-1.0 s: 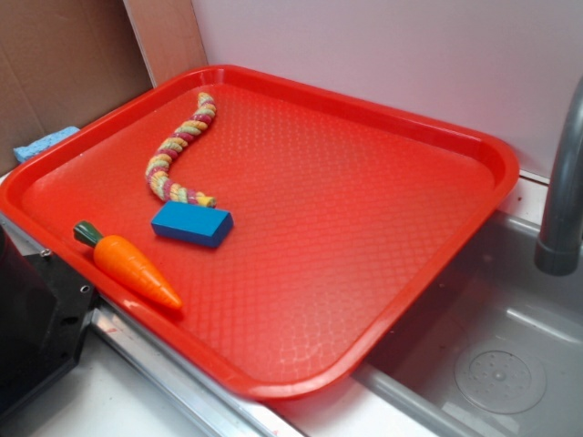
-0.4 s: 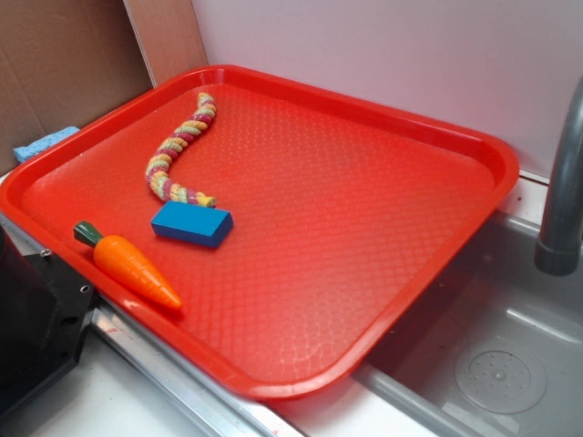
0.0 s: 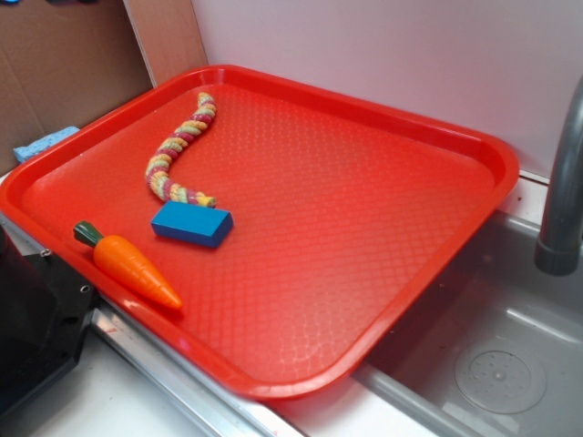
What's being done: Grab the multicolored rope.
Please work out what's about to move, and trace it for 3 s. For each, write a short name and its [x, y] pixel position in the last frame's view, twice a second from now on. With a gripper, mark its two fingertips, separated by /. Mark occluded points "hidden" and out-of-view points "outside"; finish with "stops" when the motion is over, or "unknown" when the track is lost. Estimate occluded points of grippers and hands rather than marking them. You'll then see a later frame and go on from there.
robot's right gripper: [18, 1]/outside [82, 58]/[151, 49] [129, 112]/[193, 105] [155, 146]/[210, 138] [167, 144]/[195, 139] [169, 136]/[196, 136] [184, 60]/[213, 64]

